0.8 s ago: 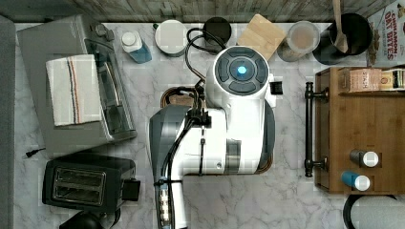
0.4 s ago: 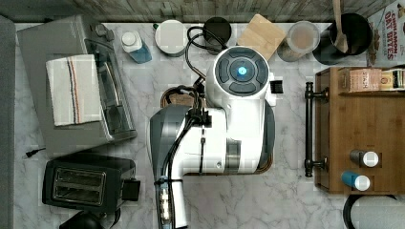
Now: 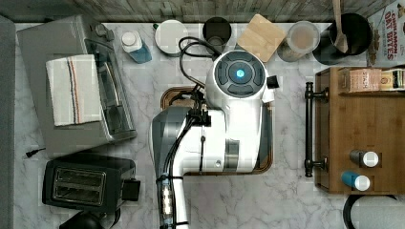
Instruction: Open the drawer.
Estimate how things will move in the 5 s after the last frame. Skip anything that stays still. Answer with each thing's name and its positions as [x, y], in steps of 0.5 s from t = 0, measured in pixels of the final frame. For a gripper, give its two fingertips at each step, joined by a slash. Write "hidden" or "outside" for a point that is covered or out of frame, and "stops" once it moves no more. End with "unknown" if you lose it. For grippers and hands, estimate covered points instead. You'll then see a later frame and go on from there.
wooden drawer with black handle: [359, 130] [359, 130] [359, 130] [359, 130] [359, 130] [359, 130] [359, 130] [359, 130] [358, 130] [354, 130] [342, 130]
gripper: [234, 116]/[206, 100] [252, 112]/[220, 108] [289, 114]/[259, 113] [328, 106]/[297, 106] [328, 116]/[298, 114] [323, 122]/[294, 118] [316, 124]/[288, 121] [319, 129]/[292, 125] [314, 130]/[288, 127] [309, 128]/[283, 128] [295, 128]/[270, 124]

